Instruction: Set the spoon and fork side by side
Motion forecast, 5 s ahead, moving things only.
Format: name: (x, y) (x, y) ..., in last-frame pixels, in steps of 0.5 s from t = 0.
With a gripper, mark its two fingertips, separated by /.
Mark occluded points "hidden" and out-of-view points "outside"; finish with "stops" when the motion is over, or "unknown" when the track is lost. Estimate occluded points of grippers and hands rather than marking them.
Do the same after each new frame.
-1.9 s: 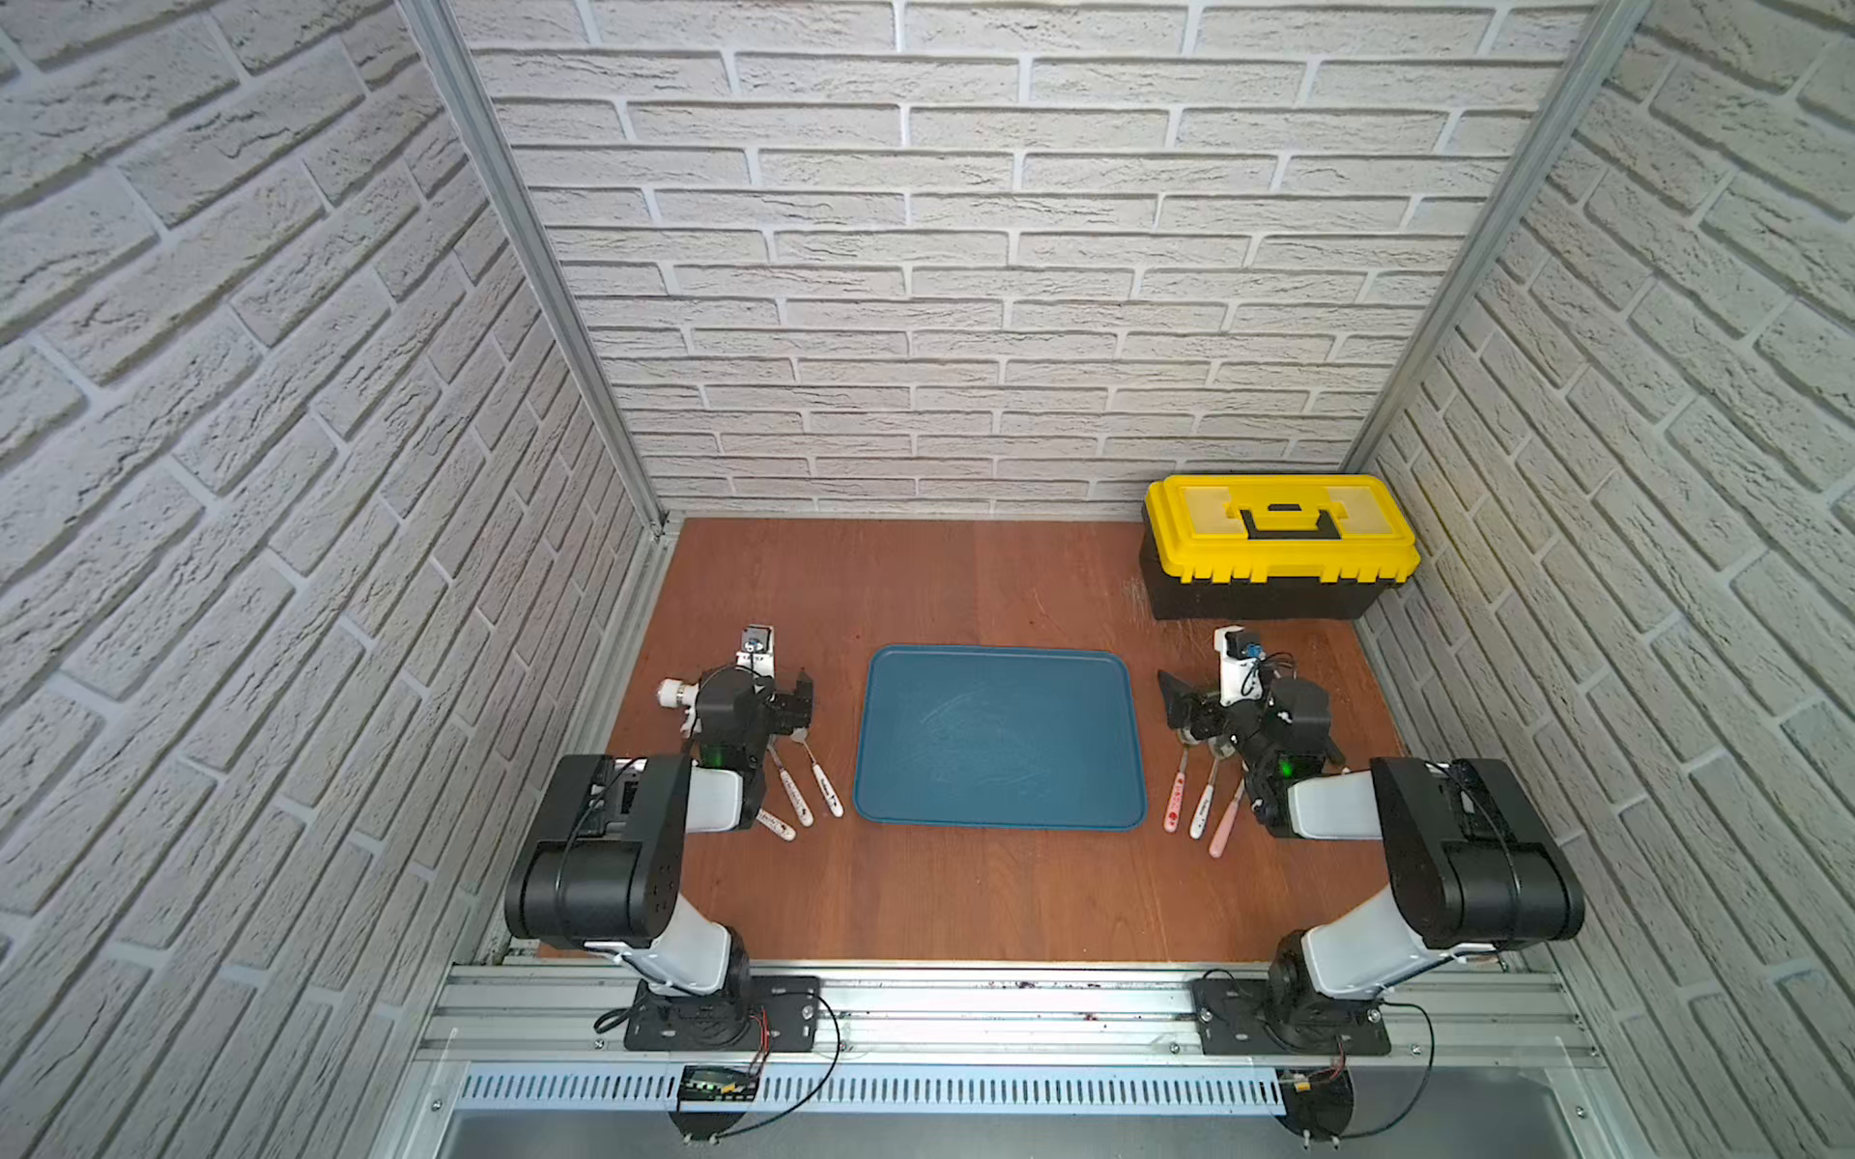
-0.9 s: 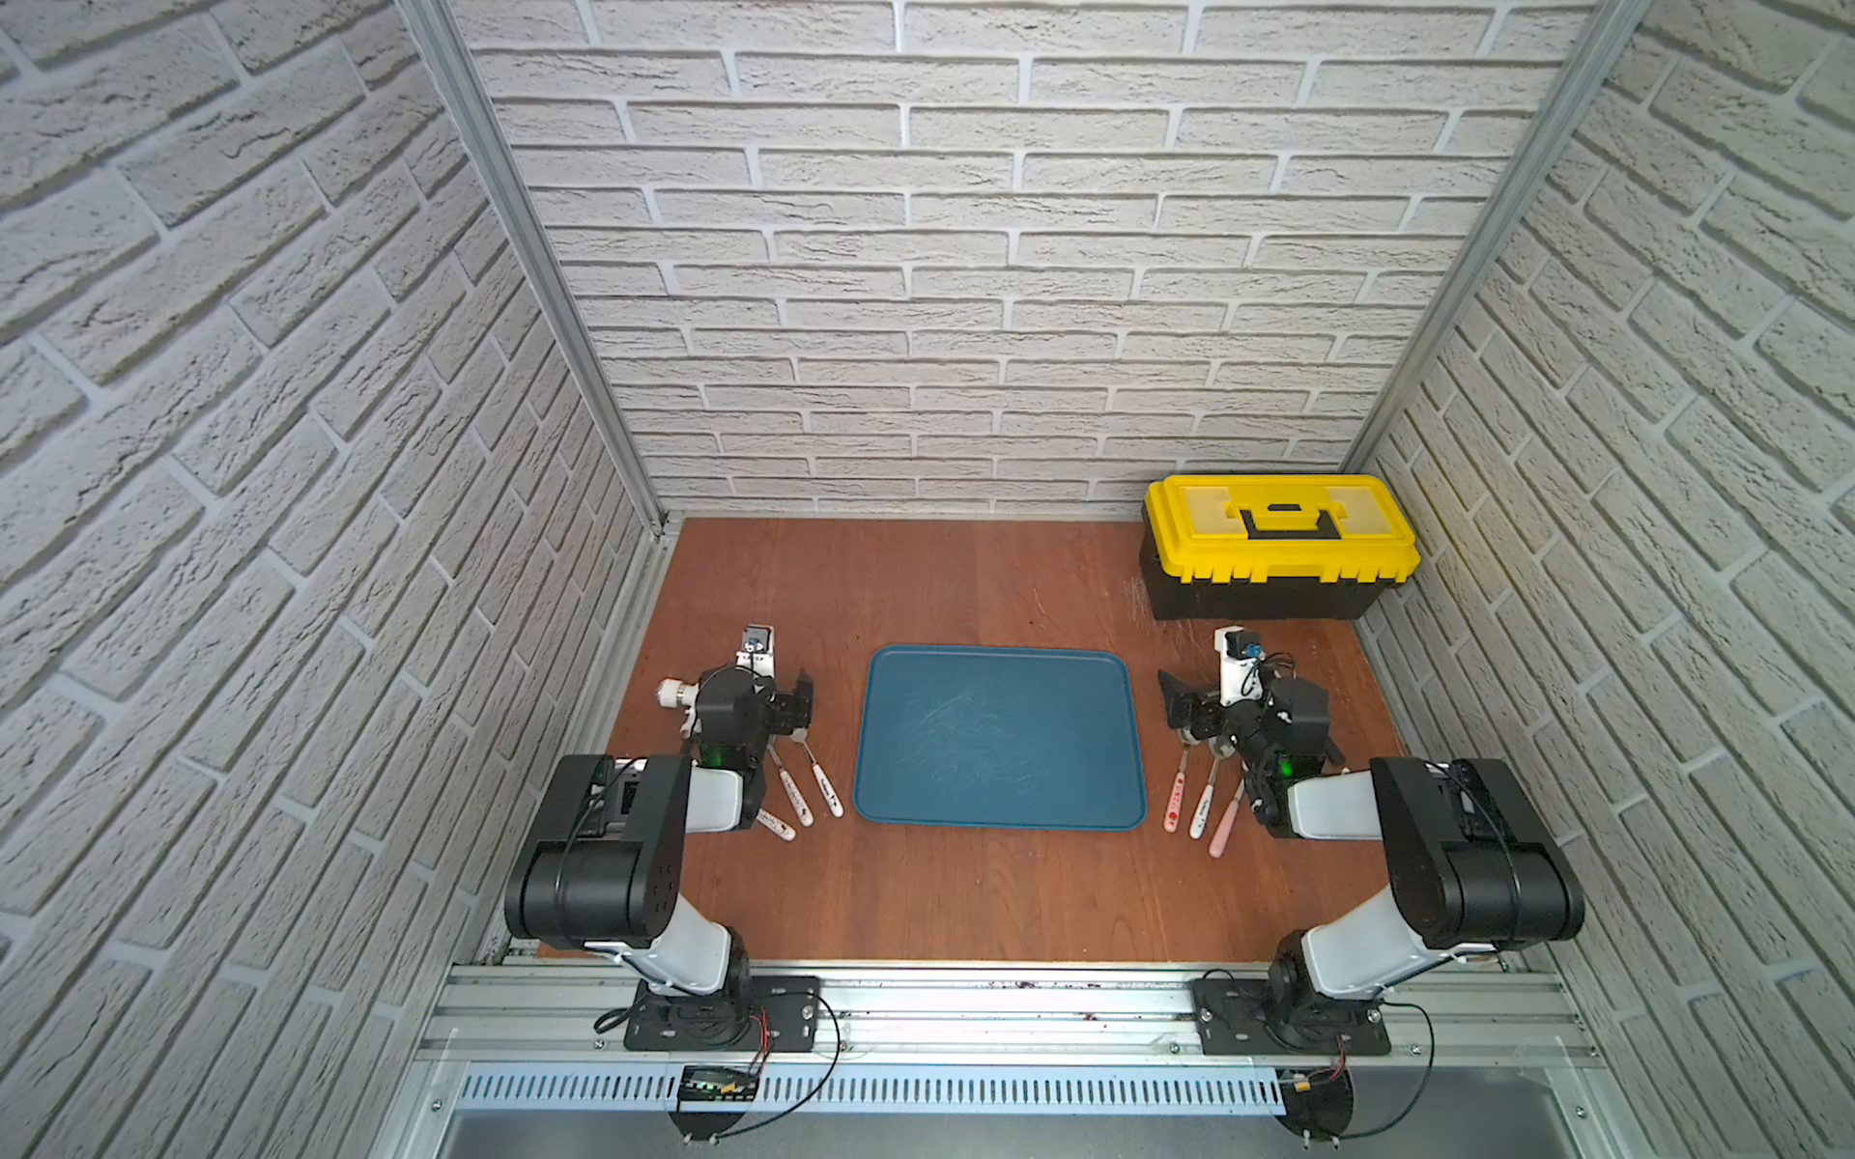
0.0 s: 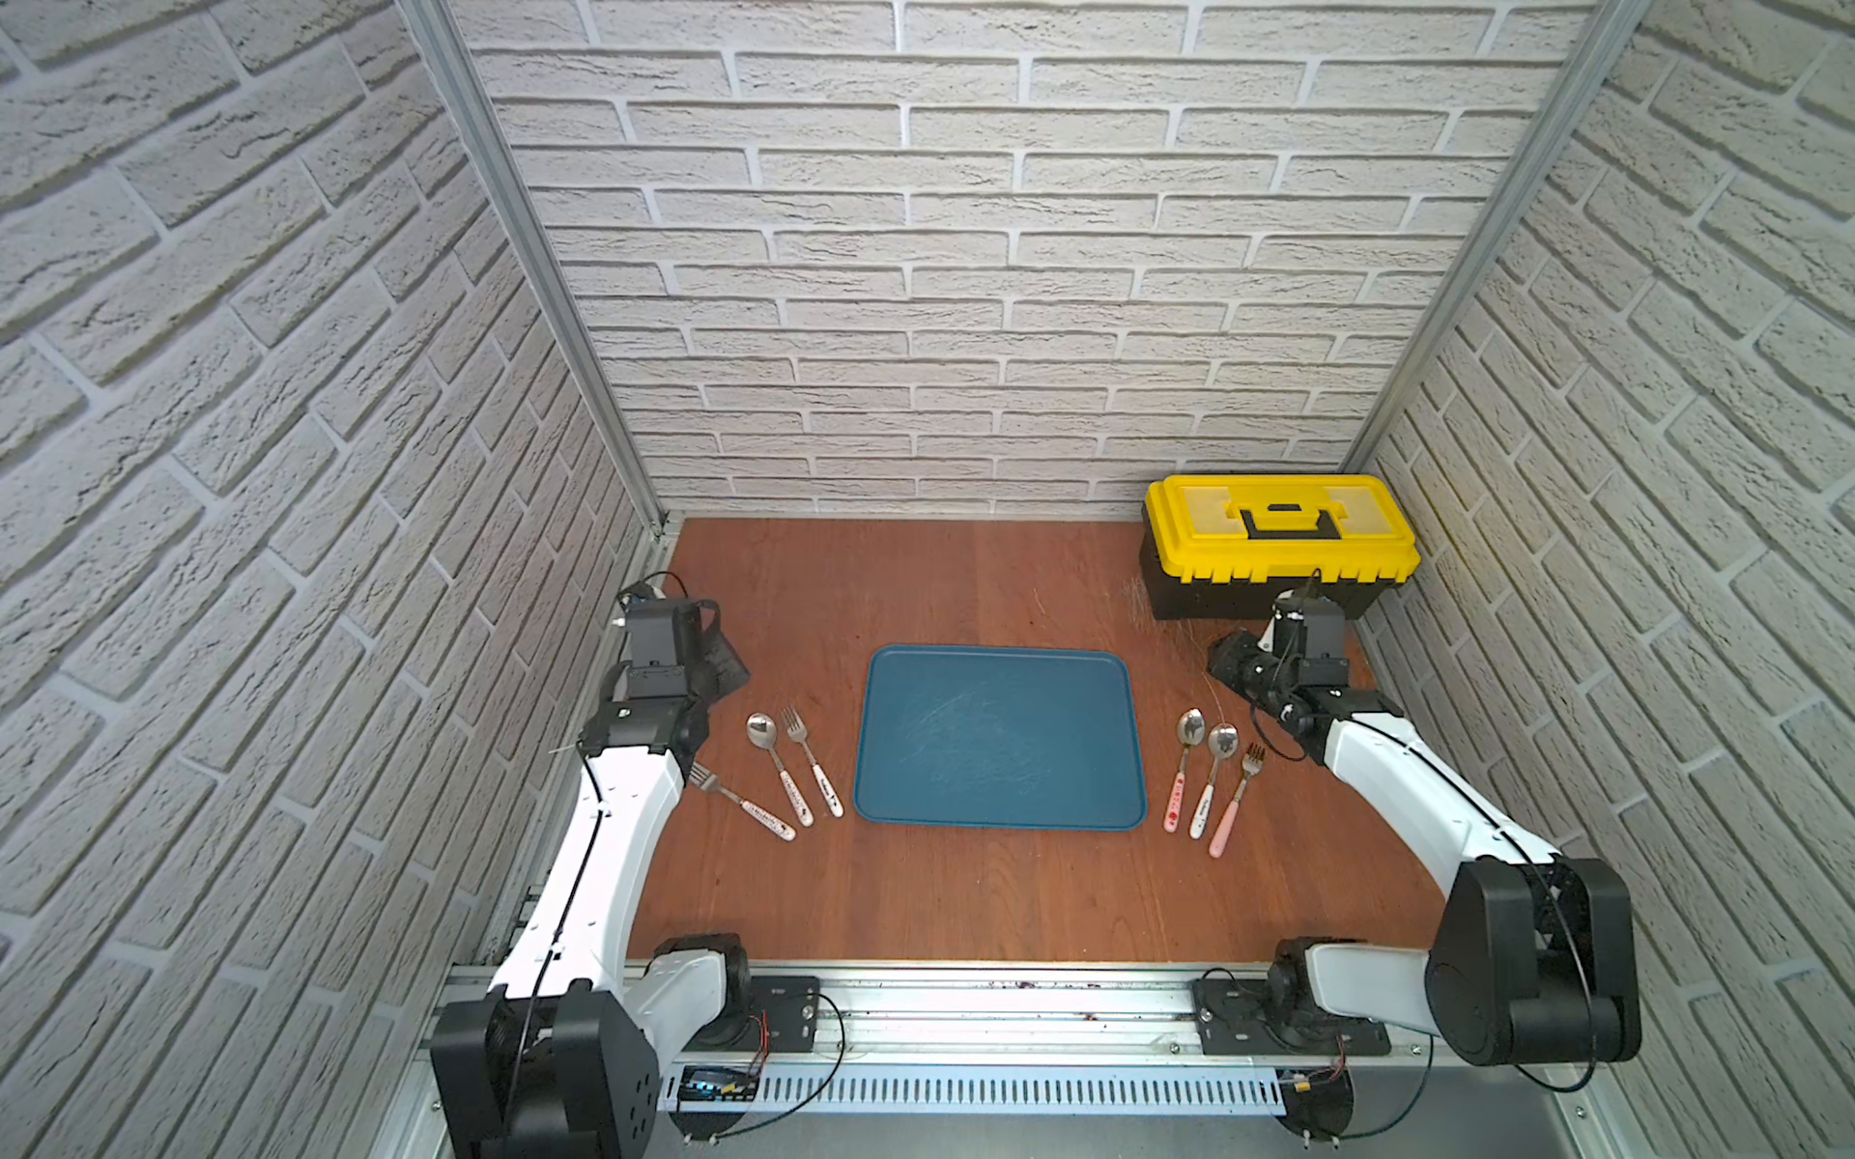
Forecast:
small fork with white patterned handle: (815, 768) (815, 768) (815, 768) (815, 768) (815, 768) (813, 770) (812, 769) (836, 743) (886, 735) stops
robot's left gripper: (708, 658)/(708, 658) (812, 761)/(841, 751) (817, 791)/(839, 779) (819, 792)/(840, 779) (817, 799)/(841, 786) (817, 802)/(834, 793) (810, 805)/(820, 801) (830, 769)/(840, 766) (893, 760)/(903, 760) (890, 770)/(901, 771) (890, 778)/(902, 778)
robot's right gripper: (1210, 646)/(1231, 661) (1180, 662)/(1211, 672) (1177, 672)/(1207, 681) stops

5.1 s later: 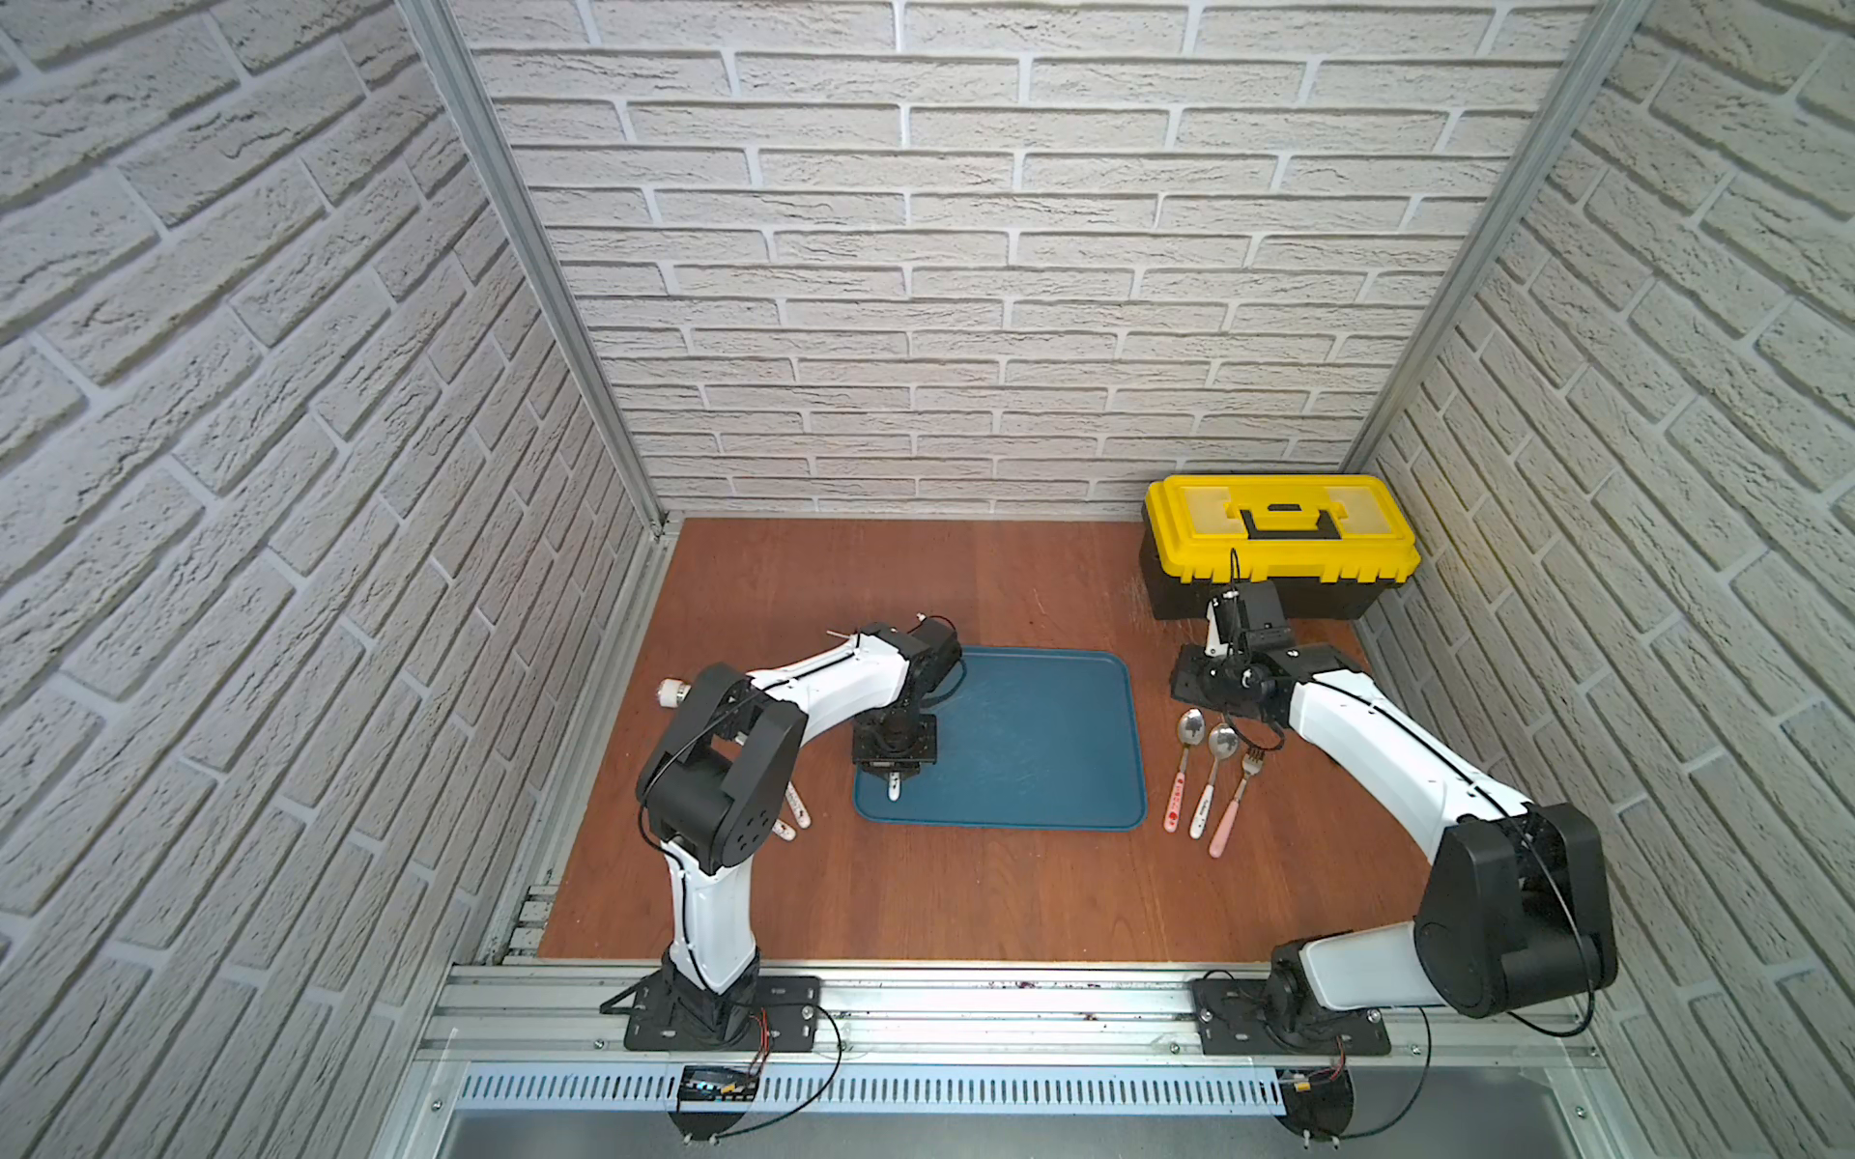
spoon with white patterned handle: (1212, 782) (1212, 782) (1212, 782) (1212, 782) (1212, 782) (1212, 782) (1217, 782) (1145, 739) (985, 733) (942, 742) (930, 742)
robot's left gripper: (890, 777)/(903, 777) (883, 777)/(909, 777) (859, 740)/(902, 738) (869, 739)/(903, 738) (868, 738)/(902, 736) (862, 745)/(896, 743) (857, 751)/(891, 748) (830, 738)/(864, 732) (802, 739)/(836, 732) stops
robot's right gripper: (1171, 678)/(1199, 686) (1173, 678)/(1201, 686) (1202, 723)/(1235, 733) (1192, 799)/(1216, 810) (1189, 804)/(1213, 815) (1194, 810)/(1209, 817) (1203, 809)/(1213, 813) (1133, 761)/(1143, 763) (977, 758)/(987, 758) (934, 770)/(943, 770) (925, 768)/(934, 768)

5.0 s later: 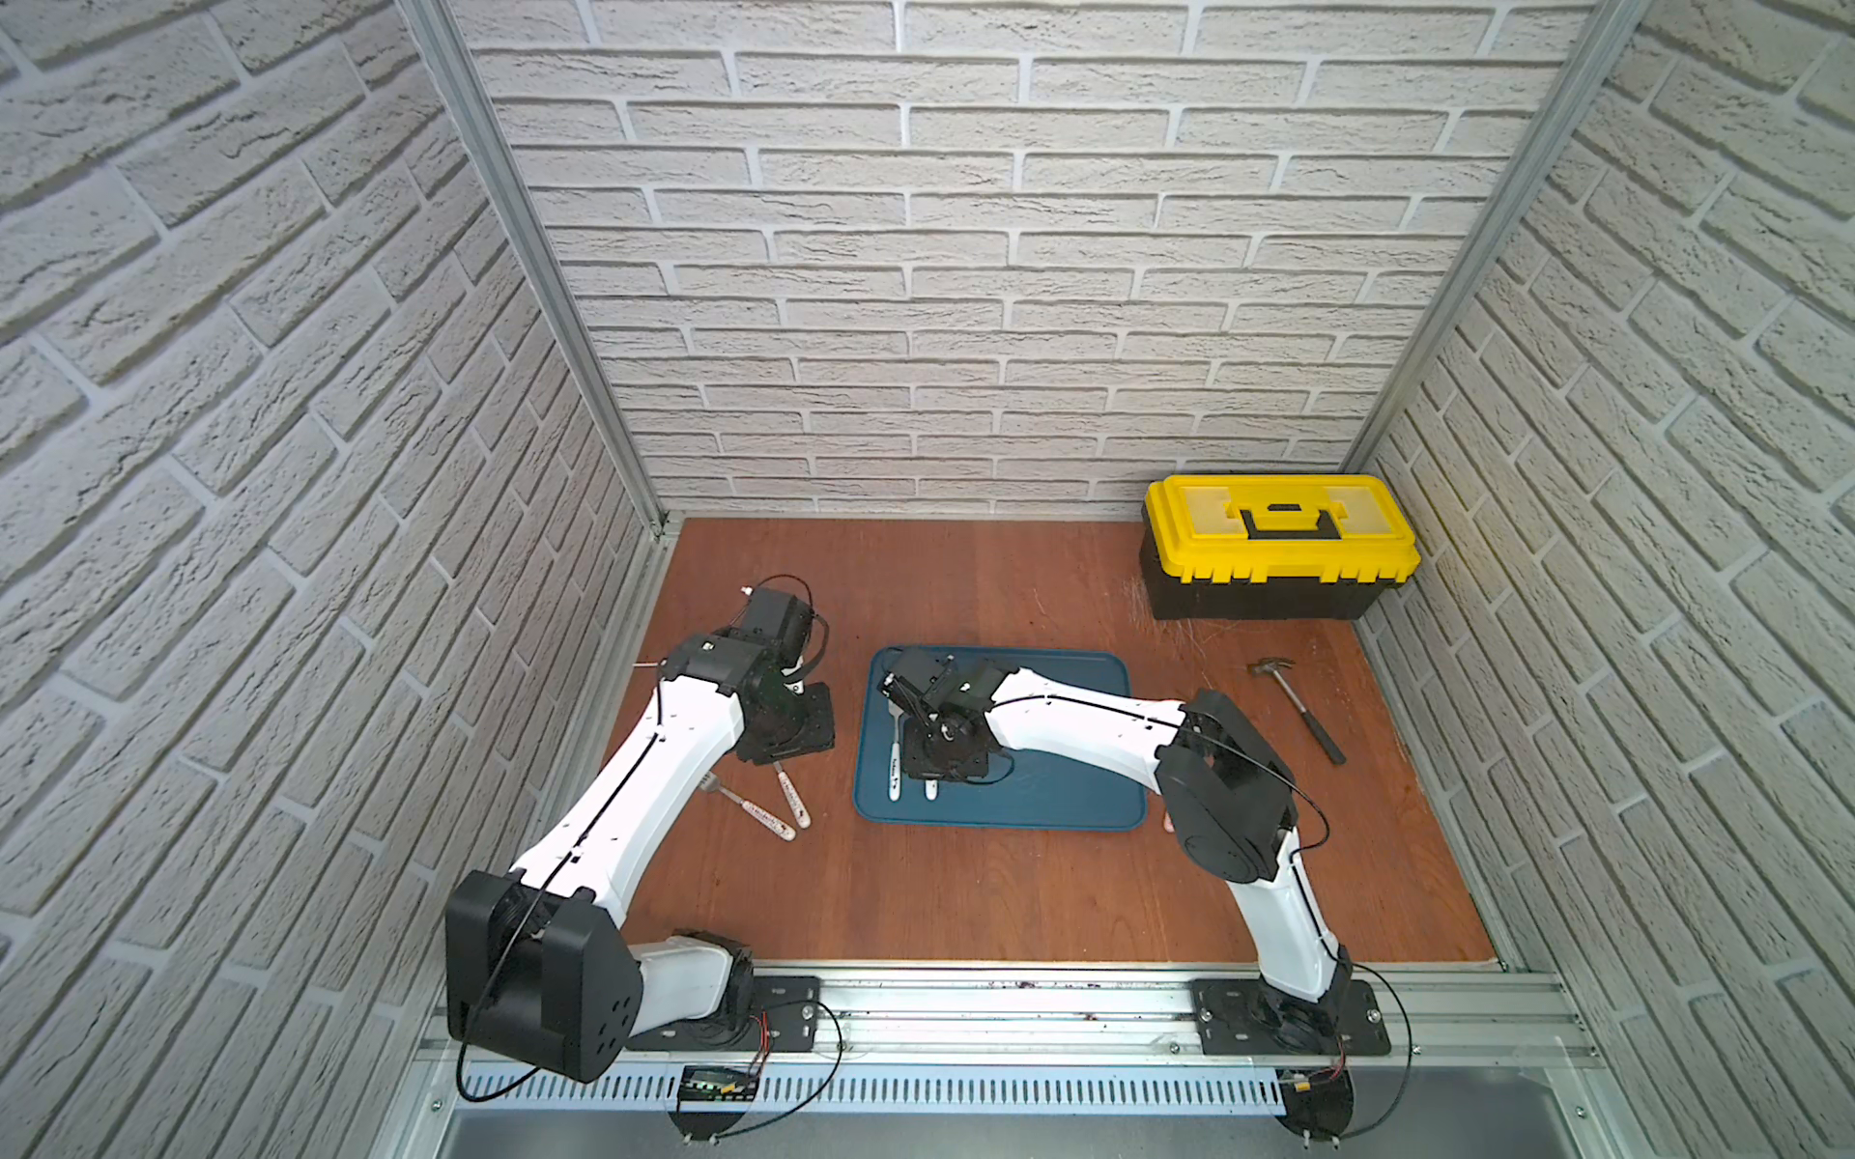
robot's left gripper: (795, 748)/(830, 739) (795, 752)/(830, 744) (796, 753)/(830, 745) (796, 753)/(830, 745) (796, 753)/(831, 744) (793, 755)/(830, 746) (800, 764)/(836, 754) (804, 761)/(839, 751) (764, 819)/(792, 799) (758, 850)/(779, 825) (767, 842)/(787, 816)
robot's right gripper: (925, 768)/(934, 768) (917, 772)/(927, 772) (919, 770)/(930, 771) (916, 773)/(928, 774) (912, 774)/(934, 775) (1017, 729)/(1044, 732) (1212, 792)/(1243, 808) (1216, 818)/(1241, 833) (1204, 800)/(1230, 815) (1187, 790)/(1213, 802) (1184, 785)/(1210, 797)

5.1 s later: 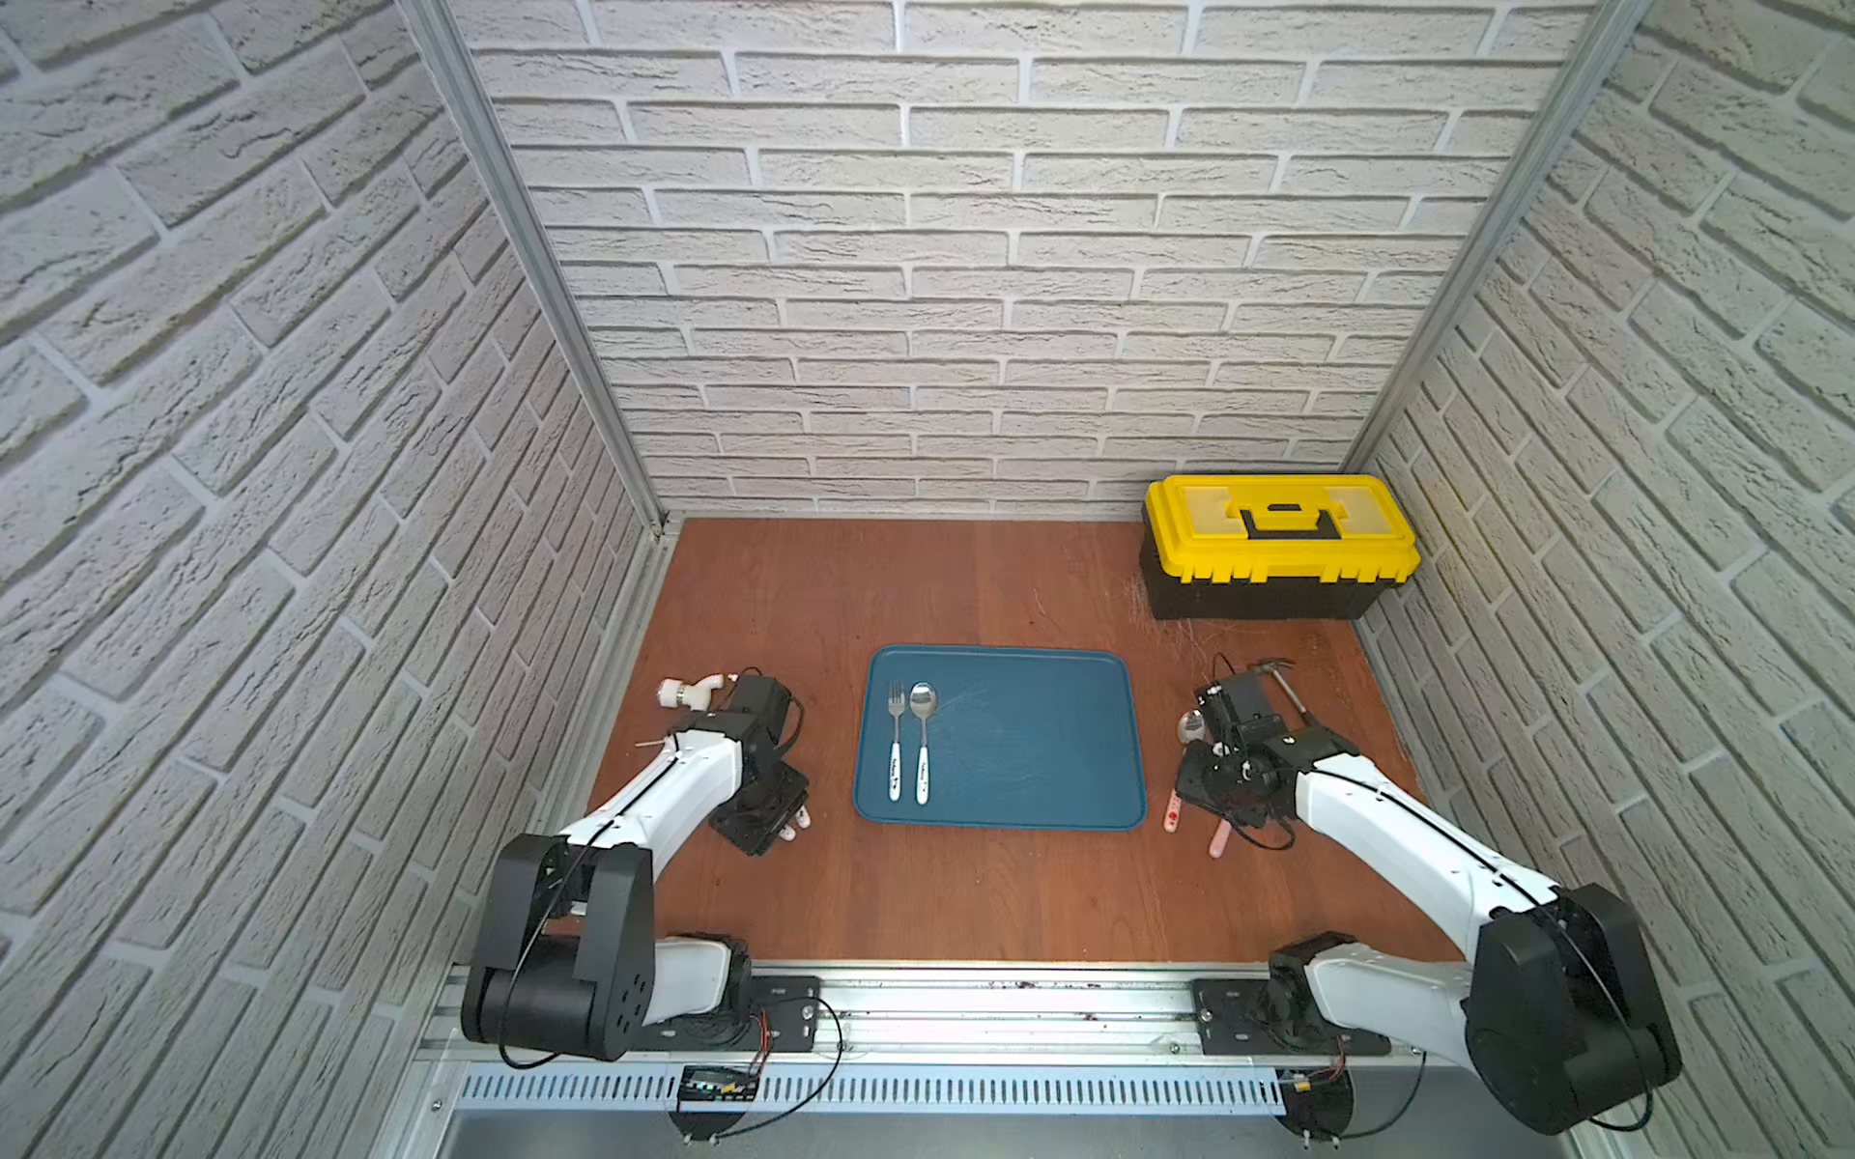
fork with cream handle: (742, 803) (739, 808) (733, 806) (791, 739) (902, 728) (963, 742) stops
robot's left gripper: (767, 843)/(787, 818) (766, 849)/(778, 834) (762, 843)/(771, 832) (810, 778)/(823, 772) (950, 765)/(962, 765) (964, 789)/(976, 789) (970, 789)/(982, 788) (971, 795)/(985, 795) (968, 800)/(986, 799) (949, 762)/(983, 761) (798, 795)/(829, 781)

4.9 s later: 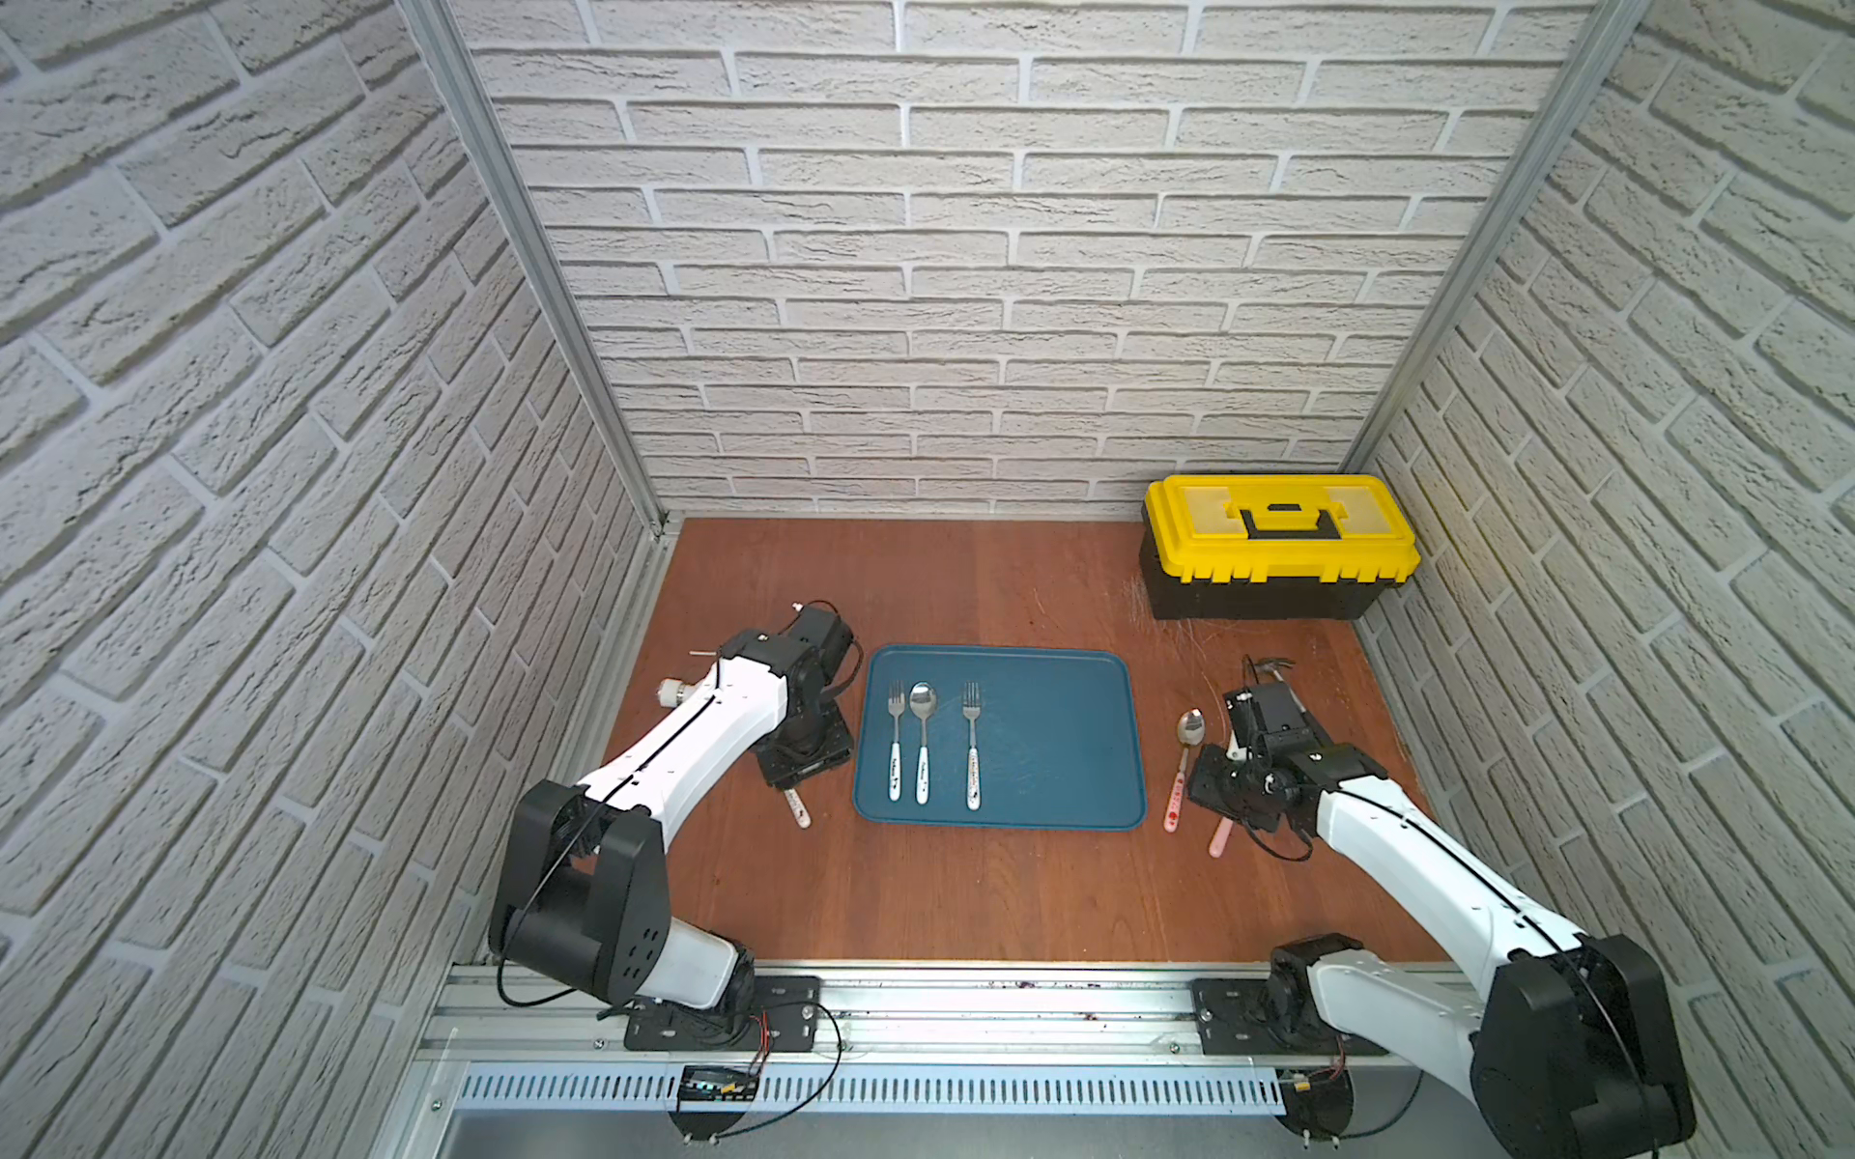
spoon with cream handle: (780, 768) (780, 768) (780, 768) (780, 768) (845, 751) (943, 730) (991, 731) (1003, 745) stops
robot's left gripper: (802, 783)/(833, 769) (785, 813)/(812, 798) (796, 819)/(817, 807) (795, 818)/(806, 812) (809, 796)/(821, 791) (952, 745)/(965, 744) (994, 776)/(1006, 775) (1002, 791)/(1014, 790) stops

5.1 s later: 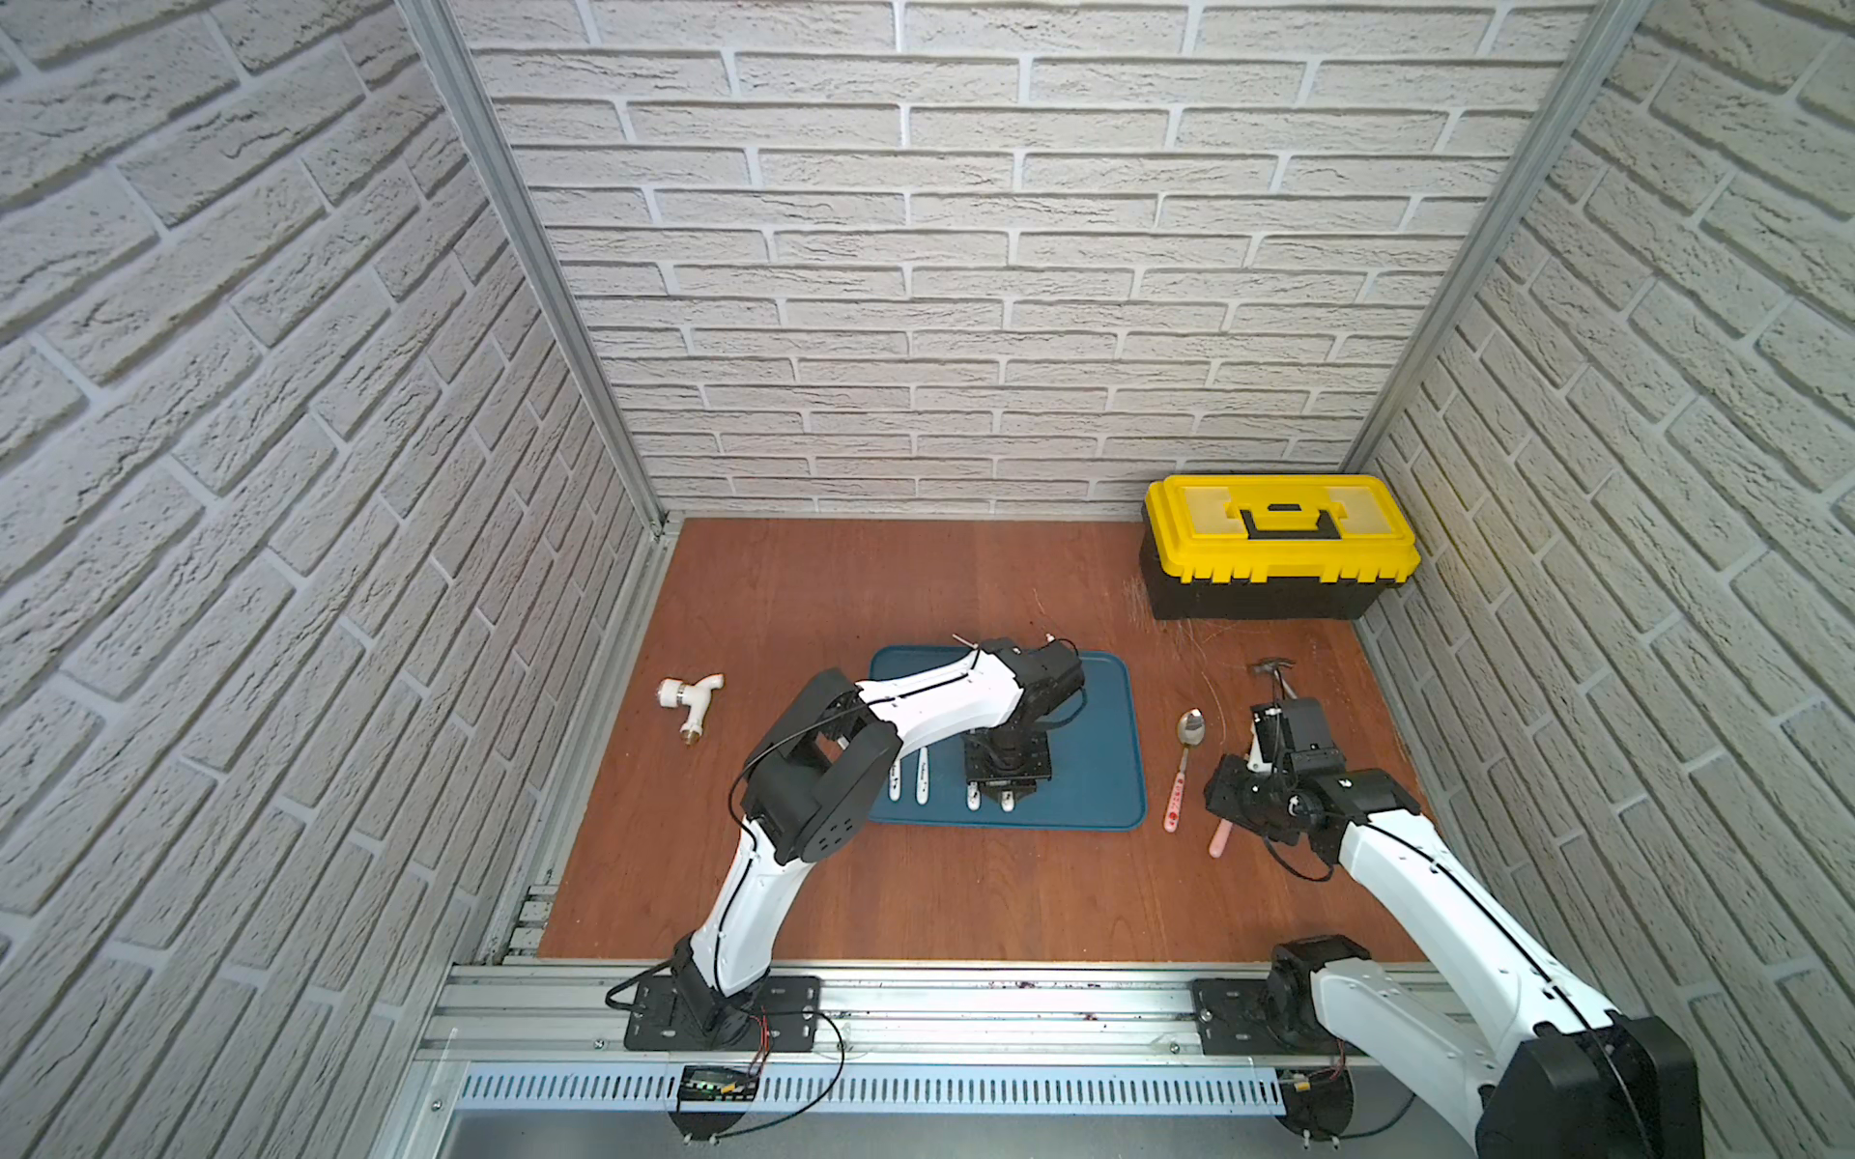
fork with pink handle: (1238, 800) (1238, 800) (1239, 800) (1247, 804) (1252, 796) (1249, 794) (1249, 794) (1249, 790) (1234, 777) (1201, 760) (1186, 756)
robot's left gripper: (1003, 800)/(1019, 799) (991, 781)/(1020, 782) (917, 748)/(952, 747) (900, 744)/(933, 742) (911, 742)/(943, 740) (914, 745)/(946, 743) (917, 742)/(948, 741) (922, 741)/(953, 741) (1014, 749)/(1039, 753) (1121, 748)/(1142, 739) (1177, 760)/(1189, 746)
robot's right gripper: (1207, 791)/(1233, 803) (1221, 798)/(1250, 813) (1223, 826)/(1244, 838) (1229, 834)/(1238, 839) (1221, 815)/(1244, 822) (1235, 802)/(1261, 809) (1257, 771)/(1281, 783) (1257, 783)/(1260, 784) (1244, 765)/(1247, 767) (1205, 729)/(1207, 731) (1197, 718)/(1199, 720)

